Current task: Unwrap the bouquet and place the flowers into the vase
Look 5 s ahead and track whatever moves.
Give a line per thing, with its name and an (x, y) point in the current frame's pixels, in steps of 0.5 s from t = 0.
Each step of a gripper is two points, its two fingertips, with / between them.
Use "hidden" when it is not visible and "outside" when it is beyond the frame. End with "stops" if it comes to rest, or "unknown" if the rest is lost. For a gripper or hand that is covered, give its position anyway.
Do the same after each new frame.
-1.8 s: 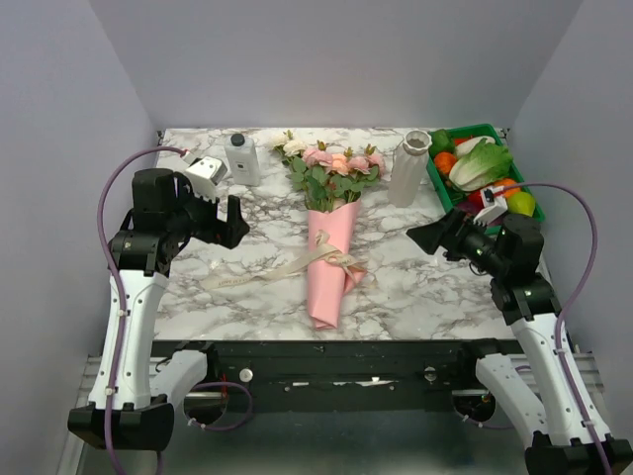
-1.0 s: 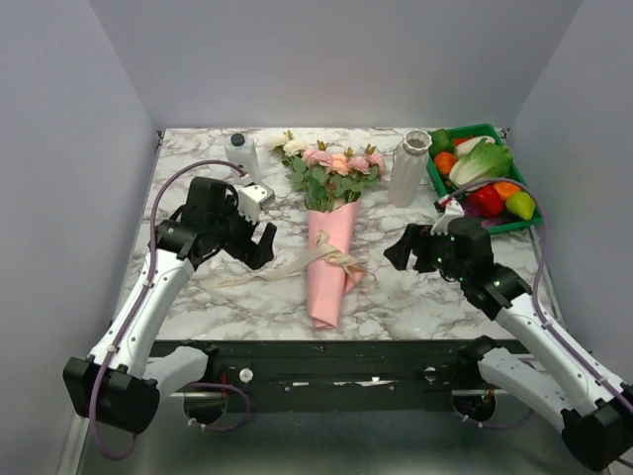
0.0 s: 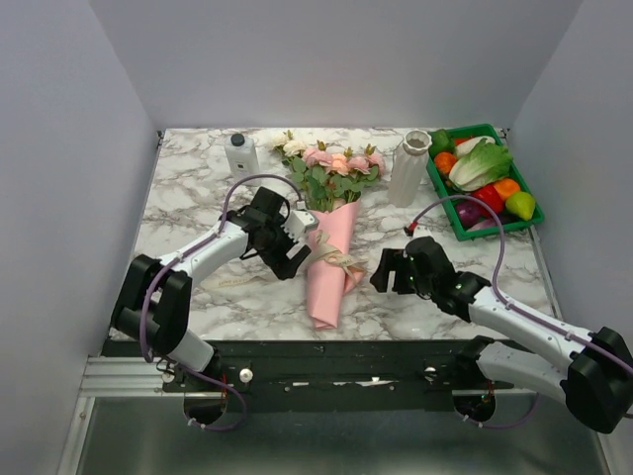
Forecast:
cream ribbon: (297, 265) (297, 264) (292, 260) (287, 255) (281, 254) (274, 254) (271, 253) (268, 253) (271, 253) (278, 254) (285, 255)
robot's left gripper: (276, 253)/(294, 275) (275, 257)/(285, 272) (273, 261)/(273, 261) (246, 230)/(246, 230) (219, 232)/(219, 232) (181, 222)/(181, 222) (183, 225)/(183, 225) (144, 229)/(161, 231) (152, 221)/(190, 227) (228, 213)/(257, 231) (289, 199)/(311, 218)
robot's right gripper: (372, 279)/(397, 278) (369, 265)/(394, 264) (368, 261)/(393, 261) (367, 257)/(394, 257) (365, 260)/(391, 260) (364, 270)/(388, 268) (351, 255)/(376, 250) (320, 252)/(342, 241) (338, 248)/(338, 247) (408, 235)/(408, 235) (436, 237)/(469, 250)

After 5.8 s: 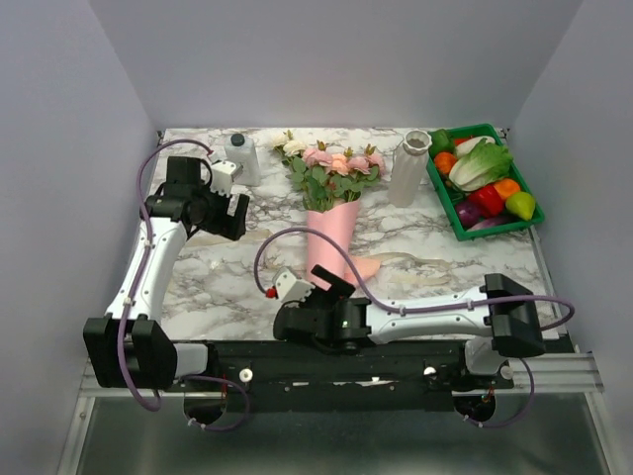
cream ribbon: (297, 257) (297, 257) (297, 257) (297, 257) (297, 257) (297, 257) (297, 256) (294, 256) (290, 254) (282, 253) (259, 253)
robot's left gripper: (215, 219)/(245, 231) (208, 229)/(238, 240) (208, 229)/(239, 241) (209, 230)/(239, 243) (210, 232)/(240, 244) (210, 231)/(240, 243) (210, 229)/(240, 242) (212, 228)/(241, 241) (213, 224)/(242, 237) (218, 220)/(247, 234) (261, 238)/(286, 251)
robot's right gripper: (312, 303)/(334, 276) (317, 326)/(329, 296) (320, 327)/(331, 299) (307, 331)/(319, 300) (309, 322)/(321, 293) (321, 308)/(333, 281) (312, 293)/(327, 272) (319, 268)/(342, 262) (348, 263)/(386, 263) (355, 247)/(395, 253) (378, 240)/(417, 248)

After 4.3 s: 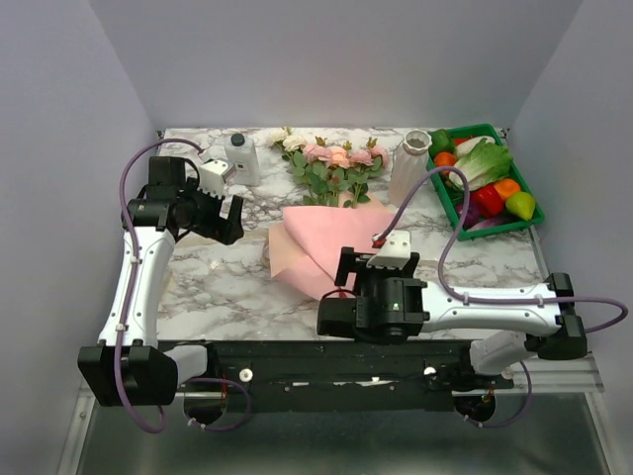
cream ribbon: (287, 253) (269, 253) (239, 255) (209, 256) (193, 257) stops
pink wrapping paper: (332, 251) (336, 255) (342, 259) (348, 263) (354, 266) (361, 269) stops
robot's left gripper: (214, 220)/(243, 232) (257, 235)/(282, 250) (282, 217)/(306, 230) (352, 224)/(370, 246) (364, 222)/(380, 248) (322, 208)/(344, 226) (324, 216)/(343, 233) (323, 224)/(338, 238) (331, 225)/(333, 227) (332, 224)/(332, 224) (347, 232)/(347, 232)
robot's right gripper: (349, 252)/(390, 256) (359, 245)/(399, 251) (396, 236)/(433, 245) (421, 227)/(457, 238) (451, 218)/(490, 224) (450, 212)/(492, 216) stops

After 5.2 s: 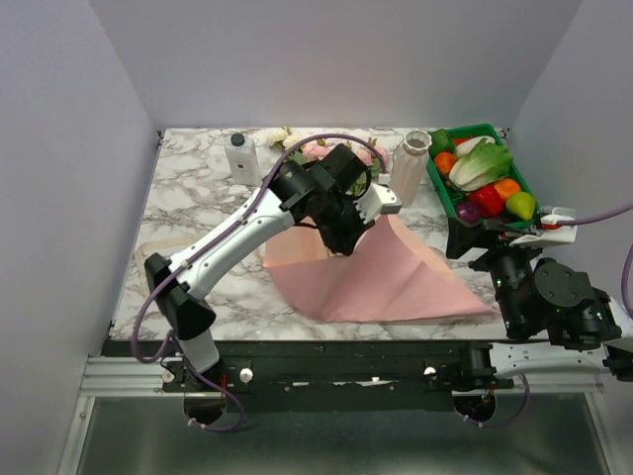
pink wrapping paper: (366, 268) (356, 270) (356, 270) (356, 280) (353, 304) (351, 322) stops
pink rose stem: (360, 193) (360, 193) (360, 193) (360, 193) (360, 193) (360, 193) (360, 193) (360, 193) (360, 193) (361, 191) (362, 117)
robot's left gripper: (350, 253)/(350, 253) (324, 300)/(324, 302) (316, 325)/(315, 327) (309, 251)/(307, 288) (261, 194)/(286, 217) (221, 223)/(251, 233) (205, 229)/(236, 238) (203, 227)/(235, 236) (204, 233)/(235, 241) (203, 244)/(235, 252) (202, 244)/(234, 251)
robot's right gripper: (452, 215)/(493, 220) (456, 220)/(496, 225) (447, 207)/(485, 218) (353, 250)/(383, 244) (359, 246)/(392, 237) (354, 217)/(383, 214) (345, 206)/(369, 205) (346, 214)/(365, 215) (351, 219)/(361, 220) (355, 217)/(355, 217) (357, 169)/(357, 169)

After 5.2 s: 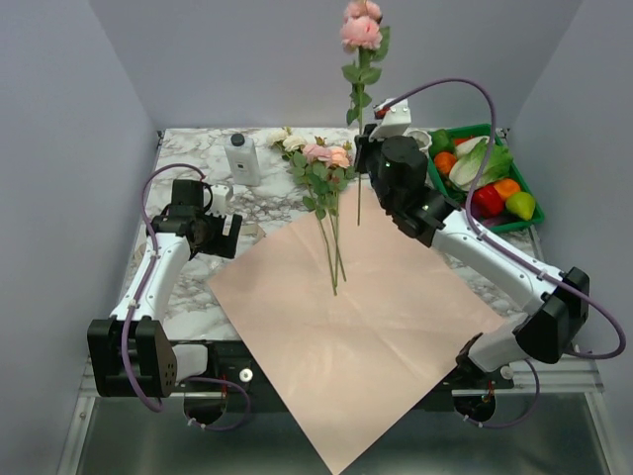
pink rose stem: (362, 87) (455, 29) (471, 37) (448, 61) (425, 88) (405, 105) stops
robot's right gripper: (360, 135)/(360, 135) (459, 59)/(459, 59) (453, 64)/(453, 64) (434, 78)/(434, 78) (418, 116)/(429, 116) (414, 132)/(450, 132) (352, 187)/(386, 180) (327, 213)/(341, 210) (320, 216)/(333, 213) stops

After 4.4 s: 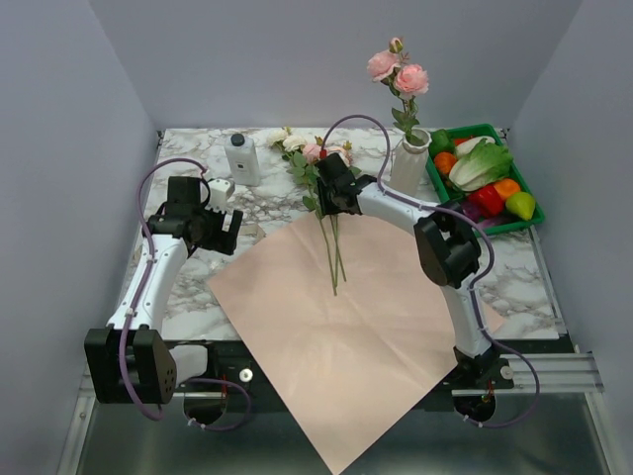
pink rose stem: (324, 192) (324, 192) (351, 159) (396, 104) (440, 50) (455, 37) (449, 51) (443, 70) (437, 91) (434, 99) (433, 99)
robot's right gripper: (325, 210)/(336, 208) (325, 213)/(331, 212) (326, 214)/(326, 214) (326, 151)/(326, 151) (387, 63)/(387, 63) (452, 42)/(452, 42) (444, 54)/(444, 54) (420, 92)/(451, 93) (390, 125)/(421, 118) (317, 197)/(334, 189) (304, 212)/(317, 206)

